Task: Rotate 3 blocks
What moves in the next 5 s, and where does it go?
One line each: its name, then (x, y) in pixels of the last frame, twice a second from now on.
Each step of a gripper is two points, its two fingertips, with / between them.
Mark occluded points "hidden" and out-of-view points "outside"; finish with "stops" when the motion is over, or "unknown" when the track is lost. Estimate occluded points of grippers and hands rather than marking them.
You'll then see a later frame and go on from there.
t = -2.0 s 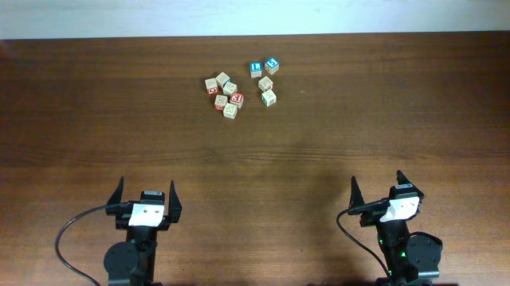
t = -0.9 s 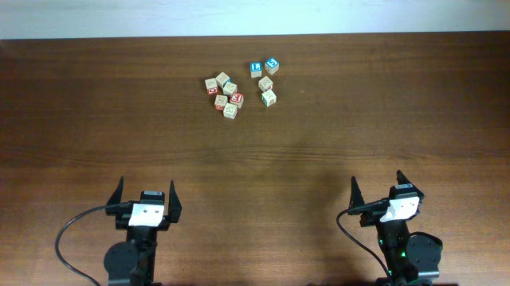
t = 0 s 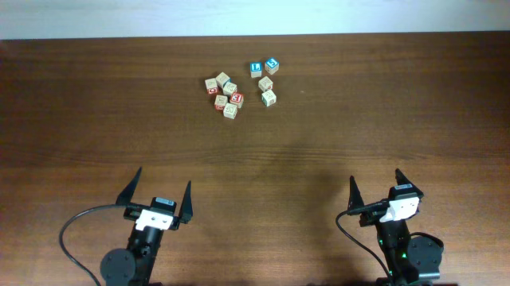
wooden block with green print: (269, 98) (269, 98) (269, 98) (269, 98) (269, 98) hidden hidden hidden (289, 158) stops
robot's left gripper: (142, 169)/(187, 181) (148, 137)/(190, 155) (153, 98)/(191, 113) (180, 86)/(213, 98) (157, 93)/(196, 96) (147, 100)/(186, 97) (149, 100)/(187, 97) (149, 100)/(187, 97) (148, 100)/(187, 97) (122, 108)/(159, 96) (119, 110)/(156, 97)
robot's right gripper: (353, 177)/(394, 170) (349, 162)/(391, 150) (327, 128)/(360, 119) (285, 111)/(313, 100) (262, 86)/(294, 80) (256, 98)/(282, 90) (265, 101)/(275, 98) (276, 144)/(287, 143) (285, 166)/(306, 164) (226, 84)/(252, 84) (230, 91)/(252, 94)

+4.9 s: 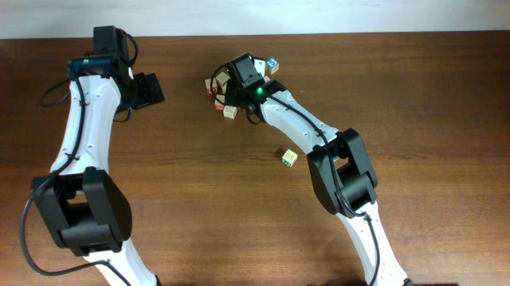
wooden block with red 3: hidden hidden hidden hidden hidden (273, 155) (280, 169) stops
robot's right gripper: (230, 91)/(252, 94) (237, 103)/(251, 104) (239, 129)/(259, 129) (238, 100)/(252, 97) (243, 106)/(252, 104) (268, 159)/(278, 157) (244, 134)/(265, 130) (218, 98)/(238, 98) (224, 108)/(239, 108) (231, 124)/(245, 123) (235, 118)/(242, 116)

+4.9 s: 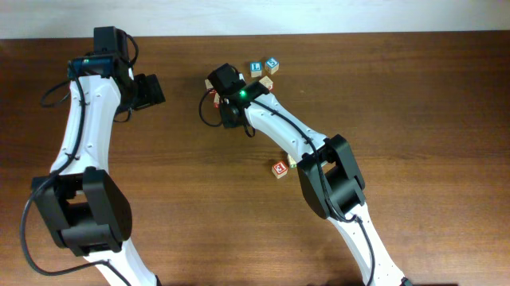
wooden block with red 3: (280, 169) (280, 169) (280, 169) (280, 169) (280, 169) hidden hidden (274, 155) stops
robot's left gripper: (120, 111)/(157, 98) (120, 112)/(157, 98) (121, 112)/(158, 99) (143, 92)/(186, 85) (166, 122)/(203, 112) (170, 126)/(207, 116) (170, 127)/(208, 118) (170, 127)/(208, 117) (170, 128)/(208, 117) (169, 129)/(208, 119) (205, 141)/(215, 139)
robot's right gripper: (235, 115)/(241, 113) (252, 164)/(265, 161) (253, 172)/(269, 167) (301, 106)/(326, 100) (296, 166)/(311, 167) (282, 186)/(287, 187) (269, 167)/(275, 167) (273, 156)/(276, 155) (302, 172)/(305, 172) (295, 168)/(296, 168) (309, 150)/(310, 150)

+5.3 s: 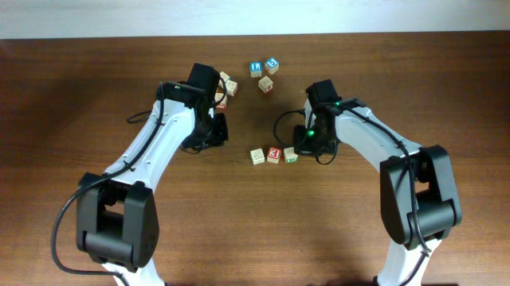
wooden block with green print: (291, 155) (268, 156) (262, 156) (262, 156) (262, 156) (263, 156) (264, 156) hidden hidden hidden (263, 156)
wooden block with red 3: (274, 155) (256, 156) (251, 156) (251, 156) (251, 156) (251, 158) (251, 160) hidden hidden hidden (251, 158)
pale wooden picture block: (257, 156) (243, 159) stops
robot's left gripper: (210, 144)/(219, 142) (210, 144)/(220, 142) (175, 119)/(188, 113) (155, 127)/(169, 119) (165, 127)/(179, 120) stops
robot's right gripper: (297, 151)/(298, 151) (271, 151)/(272, 152) (263, 131)/(276, 130) (251, 138)/(254, 137) (249, 141)/(251, 141) (251, 147)/(253, 147) (267, 136)/(277, 134) (258, 176)/(268, 175) (251, 176)/(262, 175) (249, 172)/(259, 171) (243, 152)/(254, 150)

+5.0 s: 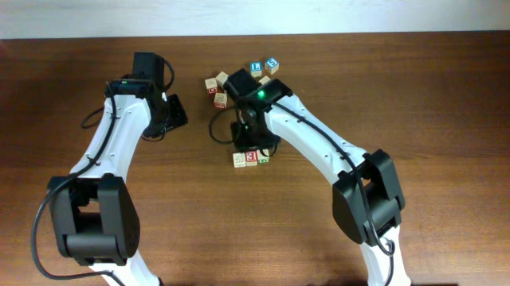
robot's left gripper: (166, 127)/(182, 120) (206, 140)/(208, 140) (226, 151)/(228, 150) (230, 158)/(230, 158) (234, 156)/(234, 156) (235, 158)/(235, 158) (224, 162)/(236, 159) (225, 163)/(239, 159) (218, 163)/(235, 158) (155, 156)/(191, 155) (145, 152)/(180, 153)
robot's right gripper: (242, 149)/(253, 147) (279, 137)/(290, 138) (273, 150)/(282, 151) (272, 151)/(282, 152) (271, 160)/(277, 160) (271, 163)/(277, 164) (272, 163)/(278, 164) (279, 165)/(286, 166) (286, 165)/(293, 166) stops

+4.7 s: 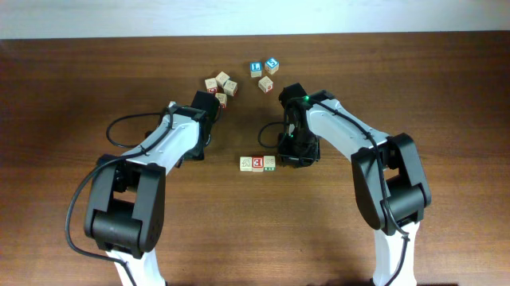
robot's left gripper: (147, 152)/(182, 152) (145, 152)/(180, 153) (145, 152)/(180, 153) (187, 148)/(213, 148) (212, 125)/(236, 126) (213, 129)/(220, 128) (226, 151)/(226, 151) (232, 157)/(232, 157) (235, 159)/(235, 159) (240, 162)/(240, 162) (240, 161)/(240, 161)
robot's right gripper: (285, 165)/(295, 166) (286, 165)/(295, 166) (289, 136)/(301, 137) (277, 141)/(286, 141) (308, 144)/(325, 144) (291, 152)/(298, 153) (283, 161)/(287, 162) (279, 160)/(281, 161) stops

